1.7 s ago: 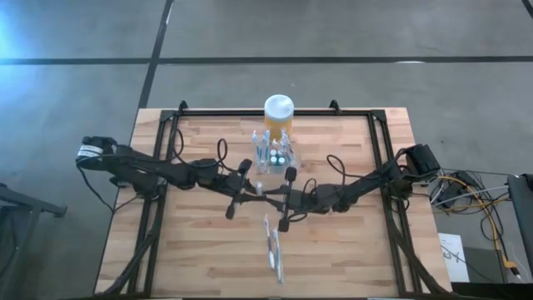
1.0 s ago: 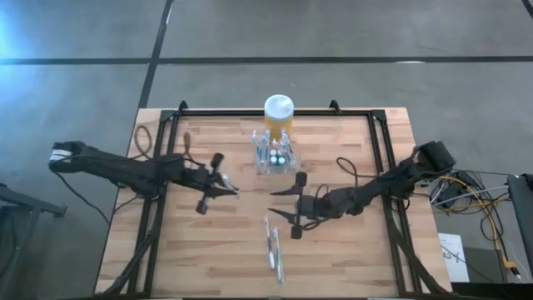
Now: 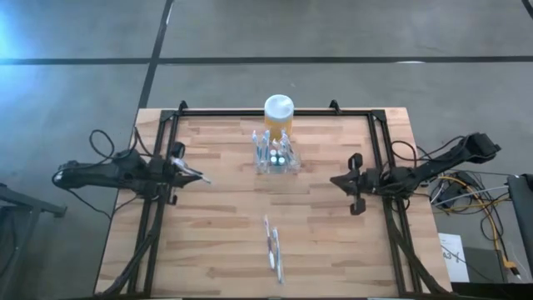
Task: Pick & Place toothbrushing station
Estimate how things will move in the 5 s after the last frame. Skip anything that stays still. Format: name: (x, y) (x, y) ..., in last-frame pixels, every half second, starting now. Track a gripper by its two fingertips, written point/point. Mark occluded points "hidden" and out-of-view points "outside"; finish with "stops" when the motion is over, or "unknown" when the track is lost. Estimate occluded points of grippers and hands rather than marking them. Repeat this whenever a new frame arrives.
wrapped white toothbrush: (191, 171) (192, 165) (200, 165) (240, 151) (257, 146) (258, 150) (258, 154) (257, 158) stops
robot's left gripper: (206, 177)/(206, 178) (207, 169)/(207, 171) (214, 166)/(214, 168) (243, 153)/(244, 154) (261, 146)/(261, 147) (263, 151)/(264, 152) (264, 155)/(265, 156) (263, 157)/(265, 162) (255, 150)/(257, 158) (229, 152)/(229, 162) (212, 167)/(212, 167)
robot's right gripper: (330, 179)/(330, 179) (330, 180)/(330, 180) (332, 168)/(332, 168) stops

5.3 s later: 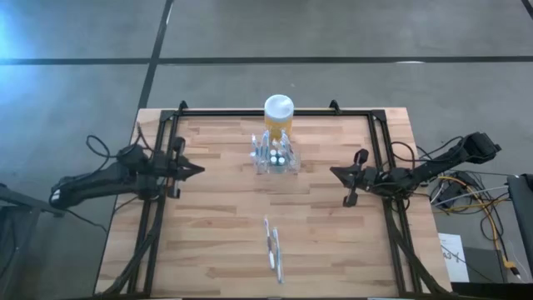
wrapped blue toothbrush: (278, 255) (278, 255) (278, 255) (278, 255) (278, 255) (278, 255) (281, 251) (283, 244) (287, 230) (311, 213) (346, 186)
robot's right gripper: (330, 169)/(330, 168) (323, 168)/(323, 168) (306, 191)/(307, 191) (279, 239)/(280, 237) (272, 256)/(279, 249) (273, 256)/(281, 249) (278, 253)/(284, 246) (285, 246)/(286, 245) (280, 226)/(280, 225) (302, 207)/(302, 207) (339, 187)/(339, 186)

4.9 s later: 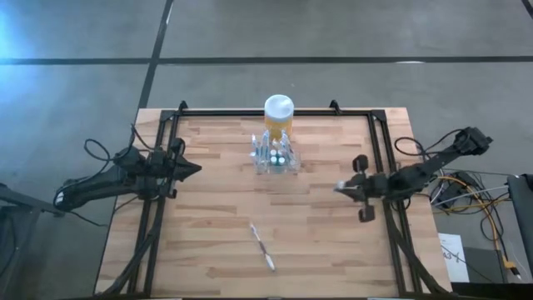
wrapped blue toothbrush: (345, 187) (352, 180) (348, 181) (341, 169) (316, 169) (296, 172) (291, 175) (288, 174) stops
robot's left gripper: (205, 168)/(205, 169) (205, 160)/(205, 161) (206, 160)/(206, 160) (219, 159)/(219, 160) (251, 154)/(250, 163) (278, 159)/(275, 174) (287, 163)/(284, 178) (291, 165)/(289, 178) (289, 172)/(289, 174) (285, 171)/(285, 173) (285, 171)/(284, 172)
robot's right gripper: (334, 189)/(334, 188) (349, 181)/(349, 180) (346, 182)/(346, 181) (338, 169)/(338, 168) (313, 166)/(313, 165) (289, 170)/(289, 169) (288, 173)/(288, 172) (284, 173)/(285, 172) (283, 175)/(284, 172) (282, 176)/(285, 165) (275, 178)/(278, 168)

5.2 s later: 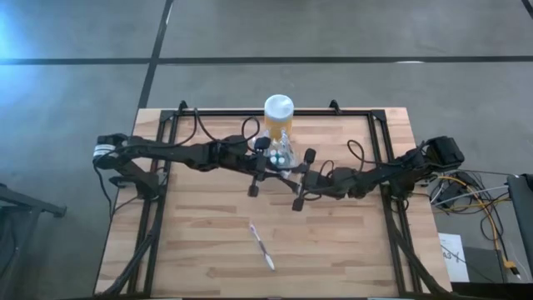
wrapped blue toothbrush: (285, 174) (284, 177) (288, 167) (292, 157) (295, 149) (290, 151) stops
robot's left gripper: (284, 171)/(284, 173) (284, 169)/(283, 176) (273, 168)/(271, 178) (232, 170)/(231, 172) (211, 172)/(211, 172) (206, 173)/(206, 174) (207, 174)/(207, 175) (208, 174)/(207, 175) (207, 173)/(207, 174) (202, 162)/(202, 162) (204, 162)/(204, 163)
robot's right gripper: (275, 176)/(277, 170) (276, 175)/(276, 174) (279, 173)/(280, 173) (295, 158)/(296, 157) (292, 148)/(293, 147) (288, 153)/(289, 152) (287, 155)/(288, 154) (290, 155)/(293, 151) (295, 150)/(300, 142) (299, 174)/(302, 166) (277, 210)/(279, 203)

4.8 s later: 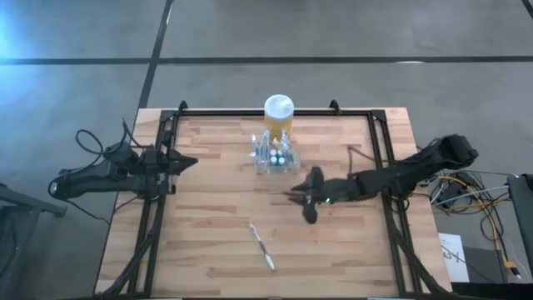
wrapped purple toothbrush: (262, 247) (262, 247) (262, 247) (263, 246) (262, 242) (252, 237) (267, 214) (276, 196) (266, 202) (263, 204) (261, 205)
robot's left gripper: (203, 162)/(203, 162) (205, 163)/(205, 163) (205, 163)/(205, 164) (205, 164)/(205, 166) (206, 165)/(205, 166) (206, 165)/(205, 166) (207, 167)/(207, 168) (213, 168)/(213, 169) (228, 177)/(228, 180) (237, 174)/(235, 187) (226, 170)/(224, 183)
robot's right gripper: (289, 196)/(291, 188) (263, 229)/(267, 220) (257, 249)/(264, 237) (261, 250)/(265, 241) (263, 244)/(263, 243) (252, 237)/(252, 237) (260, 217)/(260, 216) (276, 192)/(276, 191) (275, 190)/(275, 189) (271, 191)/(271, 191) (267, 211)/(268, 206)

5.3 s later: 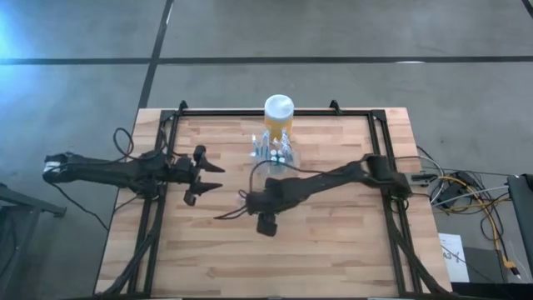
wrapped purple toothbrush: (260, 205) (260, 205) (259, 204) (258, 203) (256, 201) (255, 199) (254, 193) (255, 190) (255, 189) stops
robot's left gripper: (224, 170)/(221, 184) (222, 173)/(218, 186) (221, 174)/(217, 187) (221, 176)/(216, 189) (212, 177)/(206, 191) (218, 174)/(215, 188) (236, 179)/(232, 193) (249, 178)/(246, 192) (257, 181)/(254, 195) (256, 187)/(256, 188) (247, 183)/(247, 185)
robot's right gripper: (261, 215)/(262, 206) (267, 211)/(269, 200) (269, 212)/(270, 208) (265, 212)/(265, 211) (258, 211)/(258, 211) (253, 201)/(253, 200) (252, 195)/(252, 194) (252, 192)/(252, 191) (252, 191)/(252, 190) (252, 192)/(252, 189) (252, 197)/(252, 188)

